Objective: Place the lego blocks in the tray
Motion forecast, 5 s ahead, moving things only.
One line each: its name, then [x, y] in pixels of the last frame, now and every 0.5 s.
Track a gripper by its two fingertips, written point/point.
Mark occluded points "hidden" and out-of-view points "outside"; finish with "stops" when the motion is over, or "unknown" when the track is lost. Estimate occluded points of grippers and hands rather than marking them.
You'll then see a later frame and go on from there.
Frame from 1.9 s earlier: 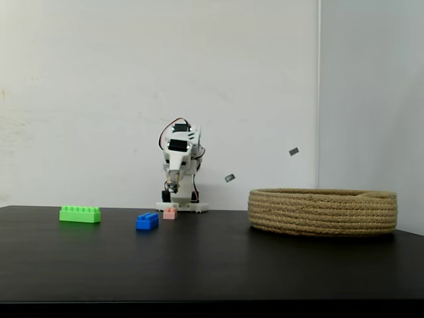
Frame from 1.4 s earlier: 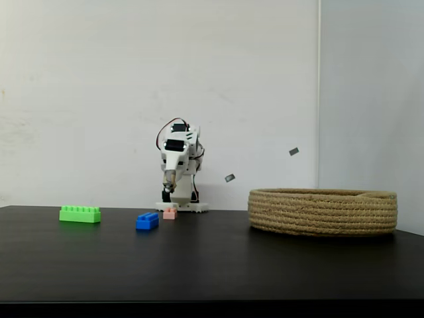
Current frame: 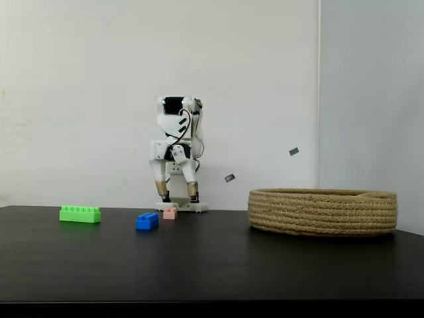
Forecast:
pink lego block: [170, 213] [170, 213] [168, 213] [172, 197] [184, 172] hidden hidden hidden hidden hidden hidden
blue lego block: [147, 221] [147, 221] [147, 221] [147, 221] [147, 221] [147, 221] [147, 221] [147, 221] [147, 221] [164, 202] [207, 152]
gripper: [171, 194]/[161, 192] [173, 206]/[165, 209] [167, 214]/[158, 218] [167, 212]/[163, 213] [214, 153]/[209, 150] [276, 168]/[271, 167] [273, 179]/[256, 175] [182, 184]/[168, 172] [144, 211]/[131, 206] [138, 227]/[134, 226] [168, 180]/[163, 178]

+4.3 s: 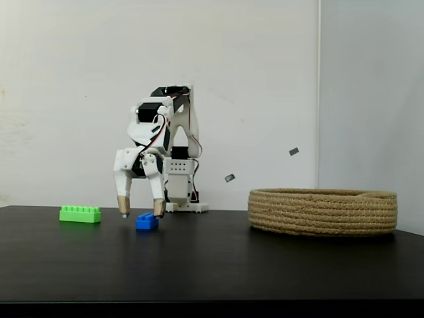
blue lego block: [147, 221] [190, 172] [233, 123] hidden hidden hidden hidden hidden hidden hidden hidden
green lego block: [79, 214] [79, 214] [79, 214] [79, 214] [79, 214] [79, 214] [83, 212] [88, 208] [93, 205] [180, 140] [269, 134]
gripper: [138, 218]/[127, 214] [150, 219]/[146, 218] [224, 127]/[219, 124] [287, 161]/[284, 160] [283, 167]/[274, 165] [159, 161]/[133, 159] [107, 197]/[83, 194] [96, 218]/[71, 214] [91, 217]/[85, 217] [175, 153]/[167, 153] [275, 146]/[269, 147]

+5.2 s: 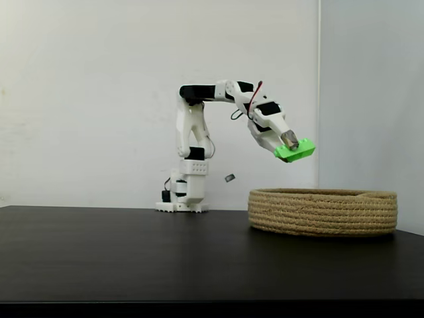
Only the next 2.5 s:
gripper: [289, 162]/[282, 163] [280, 174]/[262, 176] [221, 168]/[221, 168] [194, 191]/[194, 191] [190, 194]/[190, 194] [188, 197]/[187, 197]

